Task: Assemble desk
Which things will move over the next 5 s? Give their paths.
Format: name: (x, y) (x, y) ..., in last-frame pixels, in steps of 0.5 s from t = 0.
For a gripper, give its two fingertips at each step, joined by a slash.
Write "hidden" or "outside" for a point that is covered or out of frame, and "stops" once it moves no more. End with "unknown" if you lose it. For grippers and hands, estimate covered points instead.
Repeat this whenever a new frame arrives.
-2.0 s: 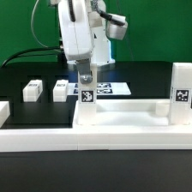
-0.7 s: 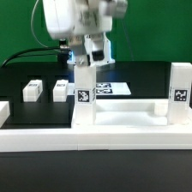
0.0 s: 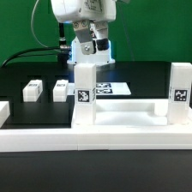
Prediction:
white desk top: (132, 119) (132, 119) (132, 119) (132, 119) (132, 119) (132, 119) (132, 119) (131, 119) (129, 118) (117, 112) (120, 111)
white desk leg: (85, 94) (85, 94) (85, 94) (85, 94) (85, 94) (85, 94) (85, 94) (85, 94) (85, 95) (96, 94) (127, 93)
white desk leg: (180, 94) (180, 94) (180, 94) (180, 94) (180, 94) (180, 94) (180, 94) (179, 93) (178, 92) (165, 82) (161, 77)
gripper: (102, 49)/(91, 52) (139, 51)/(136, 57) (138, 53)/(136, 58) (121, 82)/(121, 88) (126, 102)/(128, 111) (132, 103)/(133, 110) (133, 106)/(133, 107) (133, 106)/(133, 107) (126, 105)/(127, 106) (104, 102)/(105, 103) (96, 102)/(99, 102)

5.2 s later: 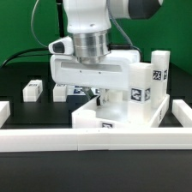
white desk top: (121, 111) (132, 109) (126, 109) (121, 109) (110, 109) (117, 112) (126, 114) (129, 115) (132, 115) (131, 118) (131, 118)
white desk leg: (140, 93) (164, 89) (166, 85) (168, 82) (156, 78) (158, 76) (163, 77) (165, 77) (167, 78) (163, 79) (163, 79)
white desk leg: (159, 75) (148, 71) (128, 69) hidden (65, 73) (78, 75) (87, 76) (88, 74) (90, 73) (85, 80) (85, 80)
gripper: (96, 103)/(99, 104) (94, 105)/(96, 105) (86, 110)/(89, 109) (87, 114)/(90, 113) (89, 117)/(91, 115) (104, 120)/(104, 119) (115, 123)/(115, 122) (120, 121)/(120, 119) (126, 123)/(125, 122) (123, 126)/(122, 120) (123, 130)/(121, 117)

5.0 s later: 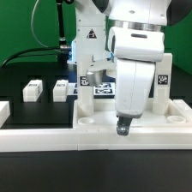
gripper: (123, 130)/(121, 117) (121, 130)/(120, 117) (71, 97)/(80, 86) (60, 94)/(82, 87) outside/(26, 81) outside/(29, 82) outside/(26, 71) (4, 72)/(30, 71) (24, 65)/(47, 62) (28, 79)/(51, 78) (32, 78)/(55, 78)

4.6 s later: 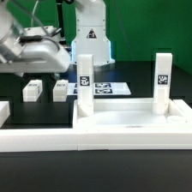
white desk leg: (61, 90) (61, 90) (61, 90) (61, 90) (61, 90) (61, 90) (65, 91) stops
gripper: (31, 78)/(54, 78) (35, 79)/(58, 79) (41, 79)/(63, 80) (43, 78)/(64, 79) (48, 83)/(70, 83) (51, 86)/(69, 86) (58, 85)/(62, 85) (60, 85)/(60, 85) (53, 84)/(63, 84) (49, 84)/(70, 85) (50, 90)/(72, 91)

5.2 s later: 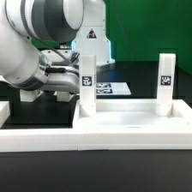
white desk leg: (66, 91) (65, 91) (63, 87) (69, 67) (85, 39) (94, 35) (108, 26) (114, 27) (133, 23) (165, 37) (182, 55)
gripper: (50, 90)/(72, 91) (56, 91)/(65, 91) (56, 91)/(65, 91) (53, 66)/(63, 66) (80, 29)/(91, 28) (83, 33)/(95, 31) (96, 9)/(110, 7) (102, 6)/(117, 5) outside (155, 10)/(174, 7) (173, 23)/(190, 21)

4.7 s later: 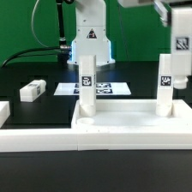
white desk leg: (183, 47) (182, 60) (181, 72) (181, 79) (181, 84) (182, 85) (182, 88) (182, 90) stops
gripper: (175, 24)/outside (173, 24)/(190, 23) (171, 49)/(189, 48) (171, 56)/(189, 55) (174, 60)/outside (174, 60)/outside (174, 65)/(190, 65) (175, 67)/outside (174, 66)/outside (163, 67)/outside (163, 59)/outside

